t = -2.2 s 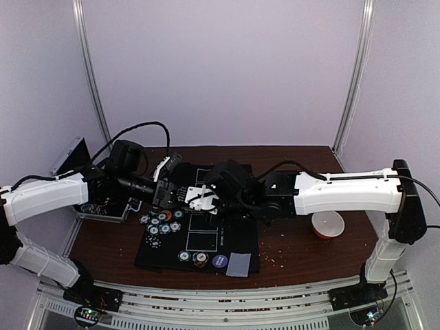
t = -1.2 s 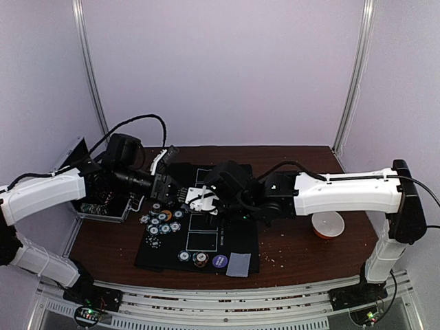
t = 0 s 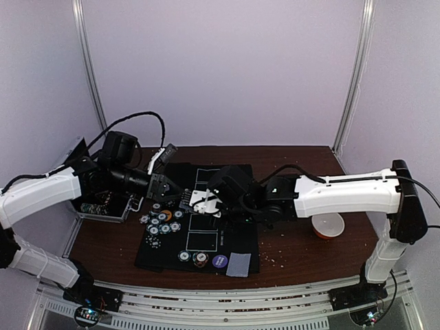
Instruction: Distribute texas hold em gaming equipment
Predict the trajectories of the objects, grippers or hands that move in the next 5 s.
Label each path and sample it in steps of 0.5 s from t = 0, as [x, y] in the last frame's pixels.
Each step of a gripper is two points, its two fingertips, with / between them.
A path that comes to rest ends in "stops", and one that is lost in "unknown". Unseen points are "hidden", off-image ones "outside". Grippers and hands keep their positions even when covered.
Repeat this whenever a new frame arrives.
deck of playing cards: [200, 210] [231, 198] [250, 188] [263, 182] [264, 182] [264, 185] [264, 187] [264, 188] [263, 189] [250, 192] [230, 194]
blue-backed playing card: [193, 205] [182, 179] [199, 204] [217, 234] [225, 239] [229, 251] [233, 260] [236, 264] stops
left gripper: [185, 195]/[184, 197] [169, 171]/[169, 173] [186, 200]/[186, 203] [205, 234]/[205, 236] [214, 241]/[214, 244] [219, 252]/[219, 255] [224, 263]/[224, 266] [228, 268]/[229, 272] [222, 260]/[225, 271] [204, 210]/[205, 220] [193, 166]/[191, 171]
right gripper: [184, 197]/[192, 211] [215, 184]/[224, 200] [237, 170]/[243, 188] [253, 161]/[257, 180] [254, 161]/[258, 180] [254, 163]/[257, 183] [253, 167]/[258, 186] [253, 168]/[258, 187] [252, 170]/[257, 189] [237, 173]/[243, 192] [215, 177]/[223, 194]

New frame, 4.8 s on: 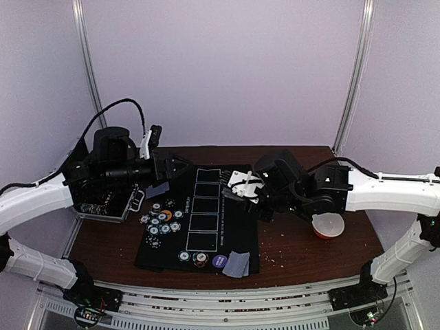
deck of playing cards: [236, 194] [219, 193] [203, 193] [199, 192] [199, 192] [197, 192] [195, 191] [196, 192] [203, 193] [214, 195] [222, 194]
two of diamonds card: hidden hidden hidden hidden [196, 190] [195, 190] [193, 190] [193, 190] [193, 187] [192, 180] [181, 179]
left gripper: [192, 164]/[190, 167] [194, 170]/[191, 178] [196, 177]/[192, 189] [193, 176]/[189, 187] [189, 174]/[185, 184] [187, 175]/[184, 184] [187, 179]/[185, 185] [186, 182]/[185, 185] [184, 179]/[184, 181] [183, 172]/[182, 174] [173, 172]/[172, 174]
right gripper: [222, 177]/[229, 194] [204, 177]/[212, 194] [186, 178]/[196, 193] [183, 178]/[193, 193] [183, 178]/[192, 193] [181, 177]/[190, 192] [179, 177]/[188, 192] [181, 178]/[189, 193] [187, 180]/[196, 195] [197, 182]/[206, 197] [206, 179]/[215, 195]

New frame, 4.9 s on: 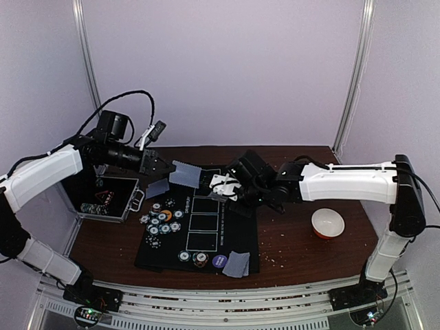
deck of playing cards: [221, 195] [226, 189] [228, 189] [230, 188] [231, 189] [232, 191] [234, 191] stops
two of diamonds card: [185, 175] [168, 202] [168, 223] [173, 238] [183, 239] [189, 239] [189, 239] [189, 238] [192, 239] [197, 241] [202, 243]
left gripper: [175, 167]/[175, 169] [164, 196]/[162, 198] [167, 214]/[164, 216] [174, 229]/[172, 231] [188, 230]/[186, 232] [195, 231]/[191, 232] [204, 232]/[183, 230] [188, 233]/[180, 233] [184, 235]/[181, 236] [189, 238]/[185, 239] [193, 241]/[190, 241]
right gripper: [204, 181]/[214, 197] [211, 172]/[219, 190] [213, 171]/[221, 189] [216, 171]/[223, 189] [217, 170]/[224, 189] [219, 171]/[226, 191] [221, 172]/[227, 191] stops

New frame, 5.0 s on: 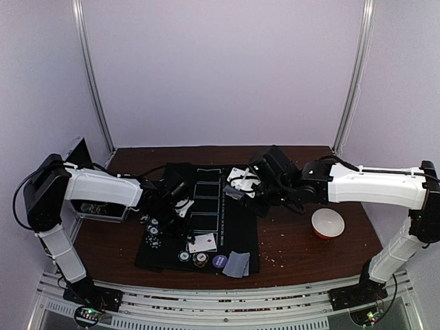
deck of playing cards: [236, 192] [236, 192] [236, 192] [219, 202] [205, 205] [200, 207] stops
left gripper: [193, 241]/[190, 241] [196, 240]/[193, 240] [195, 231]/[191, 232] [195, 173]/[193, 176] [195, 191]/[191, 200] [193, 195]/[189, 205] [194, 192]/[189, 206] [194, 194]/[188, 207] [192, 203]/[187, 210] [189, 203]/[187, 206] [183, 197]/[182, 200]
right gripper: [223, 173]/[229, 192] [223, 173]/[229, 192] [224, 173]/[230, 192] [203, 186]/[212, 203] [189, 190]/[199, 206] [183, 194]/[193, 208] stops

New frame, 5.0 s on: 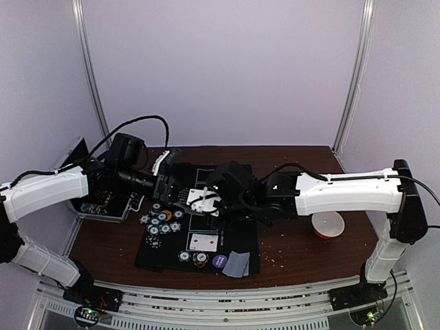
deck of playing cards: [198, 208] [205, 206] [211, 204] [218, 202] [227, 198] [231, 199] stops
red face card: [190, 206] [186, 197] [182, 189] [177, 186] [171, 208] [183, 217] [191, 217] [199, 220] [201, 221] stops
left gripper: [184, 197]/[182, 200] [180, 189]/[179, 191] [177, 180]/[176, 182] [172, 177]/[171, 179] [171, 200]/[168, 202] [188, 211]/[185, 212] [198, 213]/[195, 214] [205, 214]/[202, 215] [211, 210]/[193, 209] [190, 216]/[184, 216] [190, 220]/[186, 220]
right gripper: [180, 196]/[191, 210] [187, 193]/[198, 208] [194, 190]/[204, 206] [202, 187]/[211, 203] [212, 183]/[220, 199] [215, 184]/[224, 199] stops

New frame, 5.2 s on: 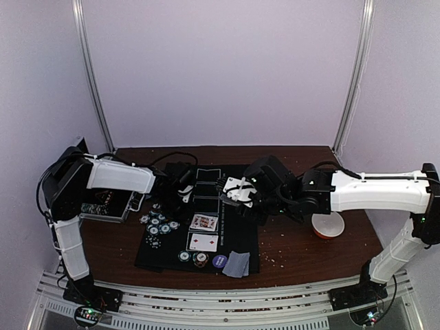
deck of playing cards: [232, 198] [232, 198] [232, 198] [229, 198] [221, 197] [213, 200] [208, 201] [208, 202] [208, 202] [208, 202] [213, 202]
blue-backed playing card: hidden hidden hidden hidden hidden hidden hidden hidden [202, 201] [201, 201] [197, 193]
left gripper: [190, 221]/[187, 221] [188, 224]/[185, 224] [190, 226]/[186, 226] [194, 213]/[190, 214] [204, 177]/[201, 181] [203, 185]/[199, 193] [202, 191]/[197, 201] [199, 191]/[196, 199] [196, 193]/[195, 196] [195, 192]/[194, 195] [188, 184]/[187, 187]
right gripper: [218, 182]/[225, 199] [218, 182]/[225, 199] [218, 182]/[225, 199] [215, 182]/[222, 199] [206, 180]/[214, 198] [197, 184]/[206, 201] [190, 187]/[201, 203] [190, 187]/[201, 203] [190, 188]/[201, 204] [190, 188]/[201, 204] [196, 188]/[206, 204]

